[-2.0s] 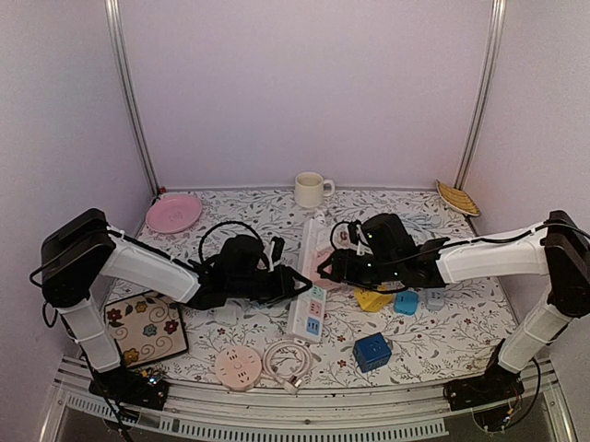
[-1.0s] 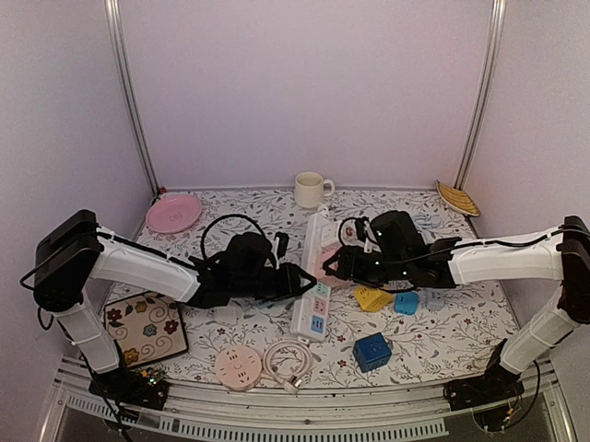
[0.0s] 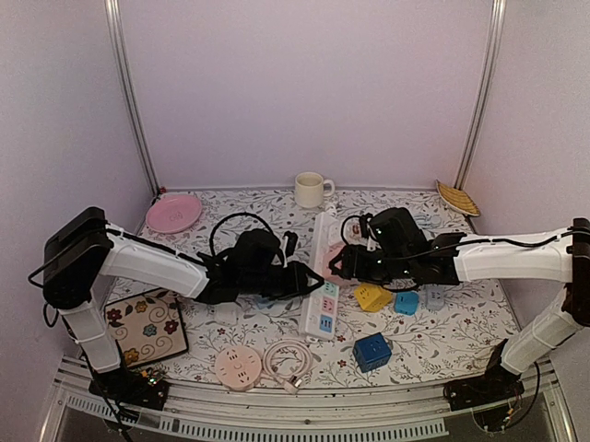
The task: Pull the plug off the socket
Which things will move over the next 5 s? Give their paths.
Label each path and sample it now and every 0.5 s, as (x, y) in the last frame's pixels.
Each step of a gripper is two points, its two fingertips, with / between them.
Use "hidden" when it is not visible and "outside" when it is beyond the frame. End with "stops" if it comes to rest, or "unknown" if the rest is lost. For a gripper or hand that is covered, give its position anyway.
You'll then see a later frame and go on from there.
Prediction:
white power strip with coloured sockets: (324, 275) (325, 275) (318, 278) (310, 281) (305, 284) (306, 285) (308, 286) (313, 282) (324, 284) stops
pink cube plug: (339, 265) (341, 265) (357, 265) (373, 264) (385, 268) stops
white cube plug: (346, 234) (347, 235) (340, 241) (333, 247) (330, 250) (333, 251) (336, 253) (345, 248) (358, 253) stops
robot's left gripper: (311, 283)/(319, 280) (313, 284)/(321, 281) (290, 278)/(297, 273) (294, 283)/(301, 279) (295, 287)/(303, 284) (297, 288)/(305, 286) (299, 289)/(307, 287) (304, 285)/(312, 284) (312, 287)/(321, 288) stops
robot's right gripper: (331, 266)/(352, 271) (331, 268)/(352, 272) (333, 264)/(354, 267) (373, 249)/(390, 256) (379, 264)/(395, 273) (387, 254)/(413, 267) (385, 251)/(411, 263) (349, 245)/(375, 257) (346, 238)/(367, 251) (349, 242)/(363, 253) (350, 241)/(364, 252)

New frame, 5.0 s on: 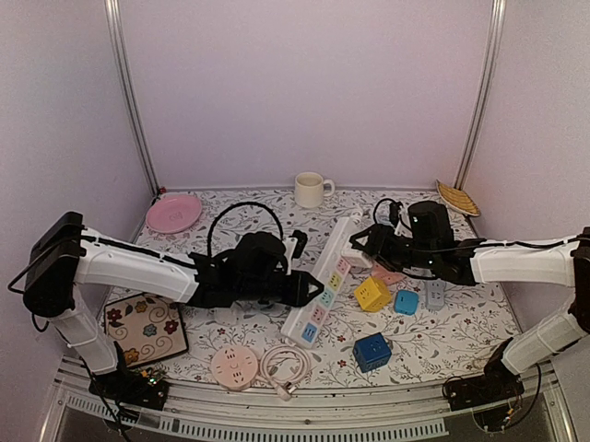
white power strip with coloured sockets: (324, 282) (326, 280) (317, 276) (291, 268) (285, 264) (288, 261) stops
white cube plug: (359, 251) (361, 250) (362, 250) (342, 261) (331, 278) (327, 297) (323, 316) stops
robot's left gripper: (309, 284)/(319, 285) (311, 281)/(320, 282) (307, 279)/(317, 280) (274, 271)/(284, 270) (272, 256)/(281, 254) (283, 252)/(291, 249) (275, 253)/(294, 245) (264, 234)/(292, 225) (201, 231)/(232, 222) (146, 244)/(175, 233) (122, 240)/(153, 234)
robot's right gripper: (350, 241)/(364, 252) (354, 239)/(368, 250) (356, 239)/(370, 250) (341, 243)/(354, 253) (309, 276)/(326, 282) (310, 281)/(331, 288) (313, 266)/(340, 274) (334, 245)/(366, 252) (403, 228)/(435, 238) (453, 232)/(484, 244) (466, 232)/(496, 243)

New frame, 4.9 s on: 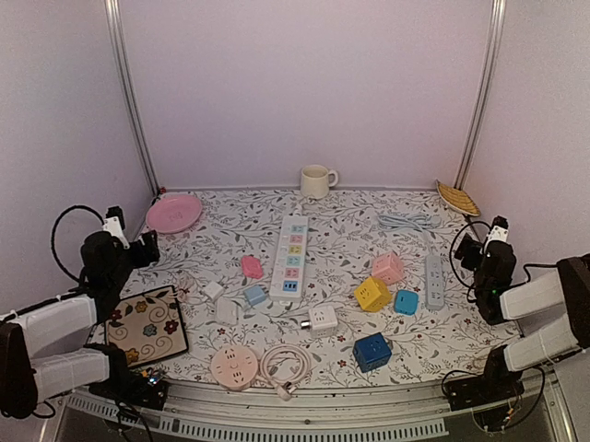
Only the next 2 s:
robot's left gripper: (124, 240)/(155, 233) (118, 242)/(149, 238) (125, 225)/(156, 222) stops
robot's right gripper: (466, 235)/(496, 246) (454, 226)/(486, 229) stops

